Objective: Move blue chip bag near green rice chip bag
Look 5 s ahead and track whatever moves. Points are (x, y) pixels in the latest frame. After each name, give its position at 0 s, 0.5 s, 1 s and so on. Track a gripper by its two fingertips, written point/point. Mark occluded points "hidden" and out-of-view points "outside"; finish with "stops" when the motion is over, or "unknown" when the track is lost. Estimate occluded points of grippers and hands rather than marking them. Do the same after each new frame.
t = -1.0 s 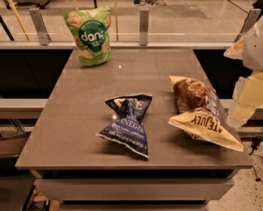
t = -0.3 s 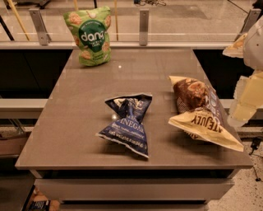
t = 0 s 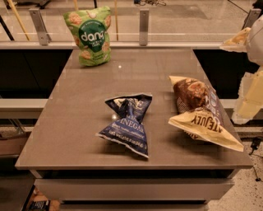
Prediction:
robot gripper: (221, 47)/(238, 122) (200, 38)/(232, 115) (178, 42)/(225, 116) (158, 54)/(217, 120) (145, 66)/(209, 124) (134, 71)/(196, 120) (124, 81)/(185, 121) (115, 91)/(175, 124) (104, 103)/(165, 126) (102, 109)/(155, 128) (113, 116)/(145, 127)

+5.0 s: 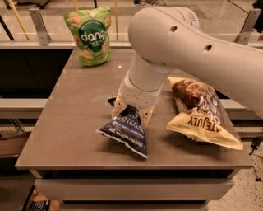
blue chip bag: (128, 122) (125, 122) (126, 115) (129, 104) (131, 94) (132, 77) (129, 61) (126, 52) (125, 49) (127, 54) (127, 58)
robot gripper: (113, 116)/(145, 127) (120, 115)/(139, 124) (124, 108)/(139, 115) (128, 96)/(142, 104) (131, 85)/(144, 93) (133, 71)/(144, 79) (131, 56)/(143, 64) (128, 47)/(138, 55) (127, 44)/(137, 51) (128, 49)/(137, 56) (127, 52)/(135, 59)

